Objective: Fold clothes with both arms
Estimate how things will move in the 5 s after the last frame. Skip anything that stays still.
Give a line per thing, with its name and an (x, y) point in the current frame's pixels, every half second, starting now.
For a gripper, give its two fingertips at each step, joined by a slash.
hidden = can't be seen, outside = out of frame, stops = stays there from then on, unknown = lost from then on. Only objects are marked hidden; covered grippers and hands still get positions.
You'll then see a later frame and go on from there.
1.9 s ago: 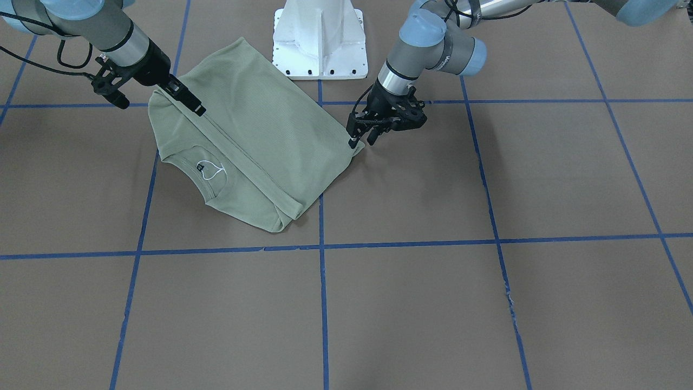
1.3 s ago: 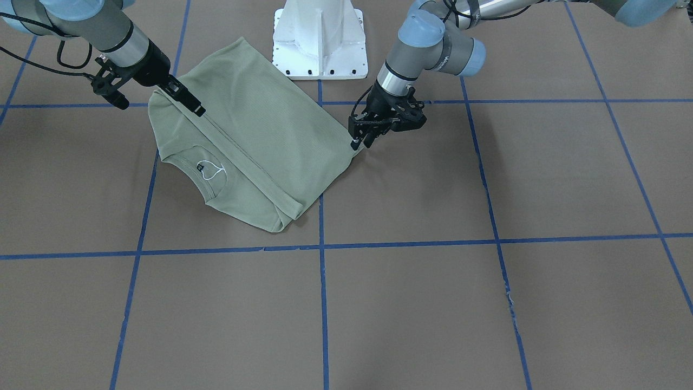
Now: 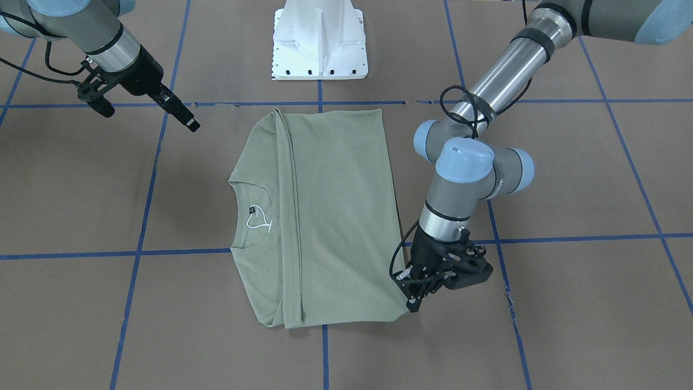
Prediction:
green T-shirt: (321, 218) (334, 237) stops
robot's left gripper: (413, 315)/(413, 315) (421, 339)/(418, 340) (434, 307)/(411, 312) (467, 274)/(446, 276) (481, 270)/(461, 272) (487, 270)/(468, 272) (489, 270)/(470, 273) (490, 271)/(471, 274) (490, 271)/(471, 274) (489, 269)/(470, 271) (488, 266)/(469, 268)
robot's right gripper: (197, 131)/(177, 114) (199, 149)/(180, 132) (233, 166)/(209, 150) (283, 146)/(247, 141) (302, 135)/(265, 139) (316, 147)/(280, 150) (310, 147)/(275, 150) (298, 149)/(263, 151) (249, 144)/(212, 147) (250, 146)/(211, 151) (302, 178)/(262, 182)

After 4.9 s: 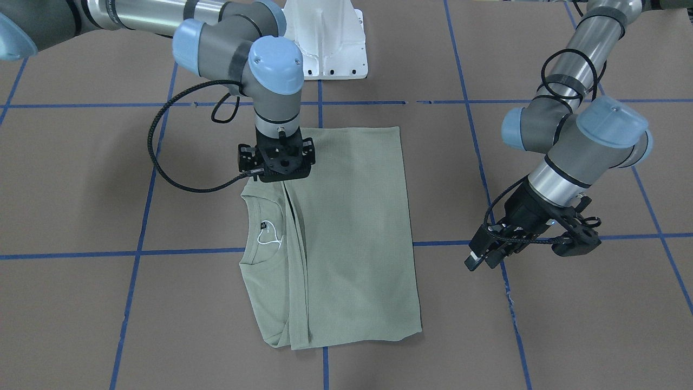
robot's left gripper: (488, 266)/(469, 268) (488, 263)/(468, 265) (488, 263)/(468, 265) (488, 263)/(468, 264) (485, 261)/(466, 262) (486, 245)/(466, 245) (483, 214)/(464, 212) (467, 205)/(447, 202) (452, 196)/(432, 191) (456, 191)/(436, 186) (463, 187)/(443, 182)
robot's right gripper: (293, 171)/(253, 176) (318, 203)/(279, 206) (305, 225)/(266, 227) (291, 232)/(252, 234) (237, 237)/(196, 242) (259, 247)/(216, 251) (294, 273)/(251, 274) (308, 226)/(270, 218) (285, 169)/(257, 156) (287, 144)/(264, 130) (289, 143)/(268, 130)

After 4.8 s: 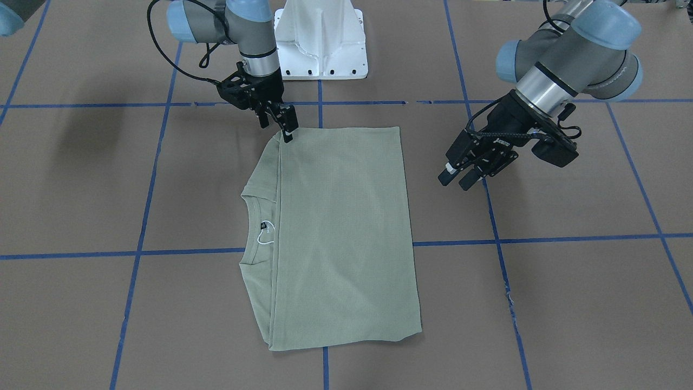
green T-shirt: (334, 237) (334, 237) (334, 237) (332, 235) (330, 233) (328, 231) (328, 231) (328, 231) (328, 231) (326, 219) (323, 207)
robot's left gripper: (461, 188)/(441, 183) (464, 186)/(445, 181) (467, 184)/(448, 179) (460, 179)/(441, 175) (399, 147)/(383, 146) (385, 120)/(369, 123) (389, 121)/(373, 125) (388, 121)/(373, 124) (382, 123)/(379, 124) (378, 121)/(377, 121) (370, 95)/(370, 96)
robot's right gripper: (289, 142)/(267, 128) (289, 144)/(269, 131) (285, 142)/(277, 137) (282, 137)/(281, 137) (272, 130)/(272, 129) (270, 127)/(269, 127) (270, 127)/(269, 127) (270, 127)/(269, 127) (270, 127)/(269, 127) (270, 126)/(270, 126) (275, 113)/(275, 113)

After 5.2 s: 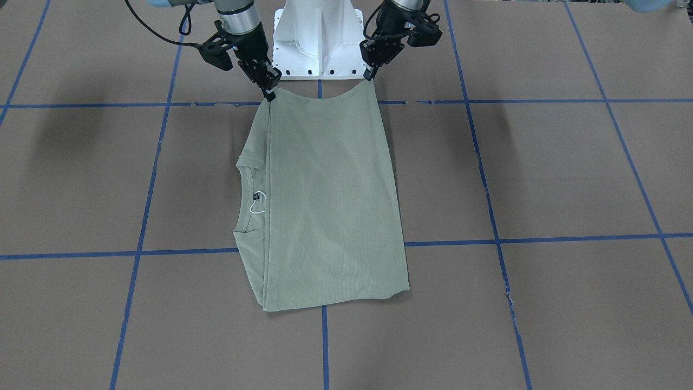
green T-shirt: (322, 202) (321, 198) (321, 200) (321, 214) (321, 228) (322, 235) stops
robot's left gripper: (366, 81)/(366, 81) (362, 74)/(362, 74) (373, 105)/(372, 105) (390, 166)/(390, 166) (398, 201)/(397, 201) (403, 226)/(402, 226) (414, 253)/(413, 254) (459, 287)/(438, 290) (499, 265)/(472, 264) (607, 230)/(577, 221) outside
robot's right gripper: (273, 101)/(272, 101) (271, 96)/(271, 96) (271, 123)/(270, 123) (266, 178)/(265, 178) (270, 225)/(270, 224) (269, 251)/(268, 251) (263, 276)/(261, 275) (219, 322)/(197, 309) (131, 322)/(92, 309) outside outside

